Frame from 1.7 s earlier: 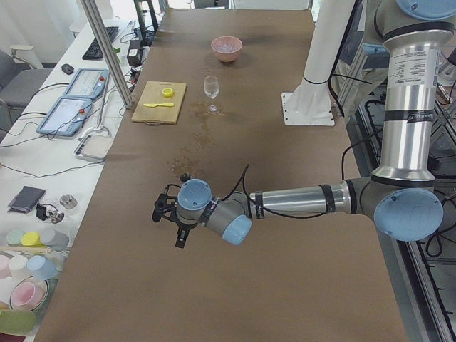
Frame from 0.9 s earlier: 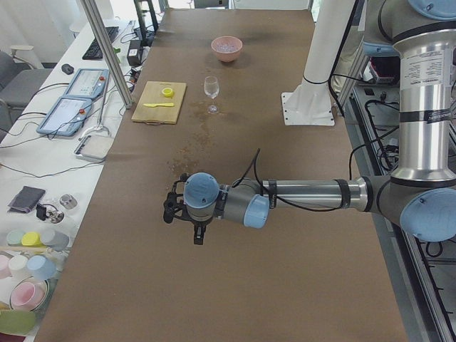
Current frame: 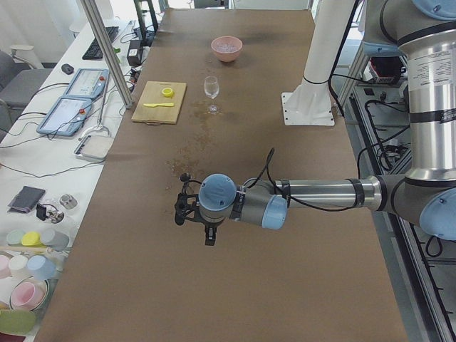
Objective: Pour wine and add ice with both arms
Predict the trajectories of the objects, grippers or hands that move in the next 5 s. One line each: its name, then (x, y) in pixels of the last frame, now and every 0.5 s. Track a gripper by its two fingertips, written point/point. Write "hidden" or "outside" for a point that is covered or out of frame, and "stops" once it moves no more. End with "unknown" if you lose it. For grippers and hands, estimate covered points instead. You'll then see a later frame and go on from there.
steel jigger: (187, 185) hidden hidden hidden (187, 185) (187, 185) (187, 185) (186, 185) (184, 185) (182, 186) (184, 172)
robot's left gripper: (208, 237)/(211, 211) (193, 222)/(202, 197) (185, 209)/(197, 189) (187, 202)/(196, 183) (184, 194)/(193, 177) (186, 194)/(195, 177) (181, 190)/(191, 174) (176, 196)/(185, 180) (176, 196)/(184, 181) (177, 192)/(182, 184) (178, 182)/(181, 177)

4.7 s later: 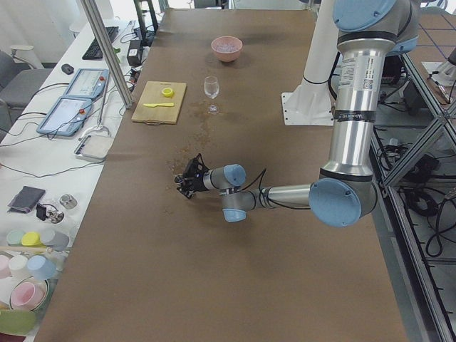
steel jigger: (181, 186) (186, 159) (192, 132) (197, 108) (201, 96) (205, 85) (205, 82) (204, 81) (204, 81) (204, 81) (202, 86)
robot's left gripper: (178, 189)/(181, 184) (177, 171)/(180, 166) (178, 141)/(182, 137) (193, 107)/(196, 104) (201, 87)/(204, 86) (201, 84)/(204, 85) stops

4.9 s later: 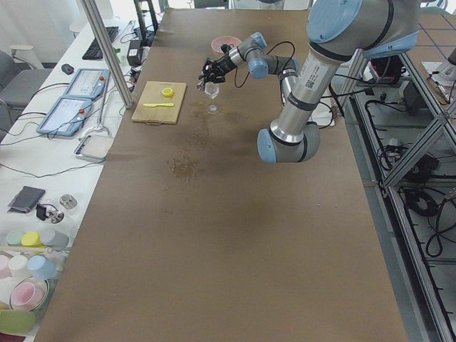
steel jigger: (204, 81) (194, 100) (184, 118) (174, 136) (171, 150) (167, 164) (165, 176) (166, 183) (167, 185) (170, 188) (171, 189)
robot's left gripper: (199, 80)/(202, 84) (194, 92)/(197, 93) (173, 111)/(177, 111) (167, 143)/(171, 141) (161, 171)/(164, 166) (162, 179)/(165, 174) (162, 181)/(165, 176) (163, 187)/(166, 182) (163, 187)/(167, 181) (163, 189)/(169, 178) (165, 189)/(174, 172)

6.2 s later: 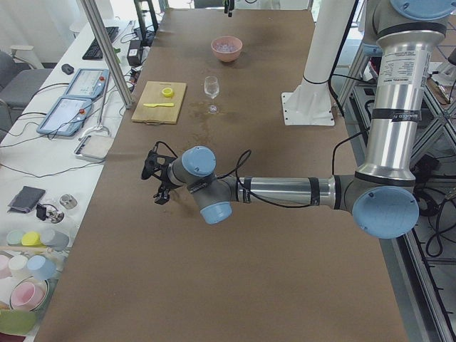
robot's right gripper: (228, 21)/(225, 17) (229, 44)/(228, 38) (226, 50)/(225, 44) (222, 53)/(222, 48) (223, 52)/(223, 52) (222, 49)/(222, 49) (221, 48)/(221, 44) (224, 51)/(224, 47) (225, 53)/(225, 48) stops

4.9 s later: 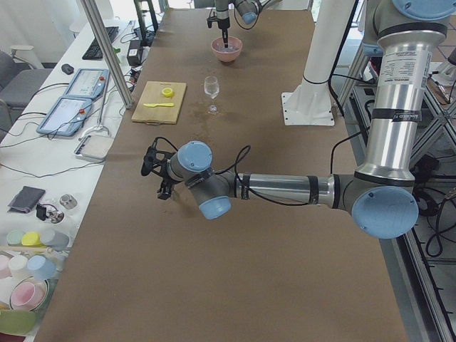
clear ice cube: (229, 49) (229, 49) (229, 49) (229, 49) (229, 49) (228, 48) (226, 47) (225, 45) (220, 54) (214, 65) (209, 76)
robot's right gripper: (225, 51)/(225, 51) (225, 49)/(225, 49) (227, 49)/(226, 44) (228, 51)/(228, 45) (229, 53)/(228, 47) (229, 54)/(228, 49) (229, 53)/(229, 51) (225, 49)/(225, 47) (218, 52)/(219, 50) (210, 71)/(212, 69) (206, 80)/(208, 78)

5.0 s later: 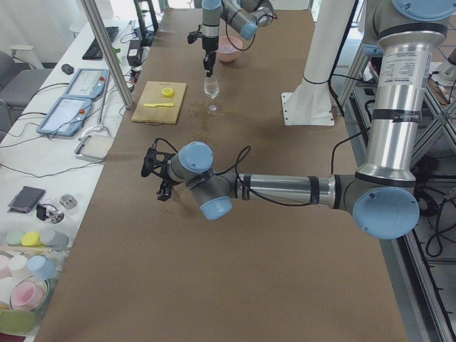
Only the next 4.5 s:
clear ice cube: (209, 76) (210, 82) (211, 87) (212, 92) stops
robot's left gripper: (159, 193)/(165, 170) (158, 194)/(164, 171) (157, 198)/(163, 175) (169, 213)/(175, 190) (176, 250)/(184, 224) (194, 265)/(195, 236) (202, 244)/(204, 216) (196, 232)/(201, 205) (203, 241)/(208, 214) (207, 239)/(213, 213)
robot's right gripper: (206, 80)/(208, 78) (205, 79)/(209, 75) (214, 51)/(215, 45) (220, 28)/(217, 21) (220, 15)/(216, 9) stops

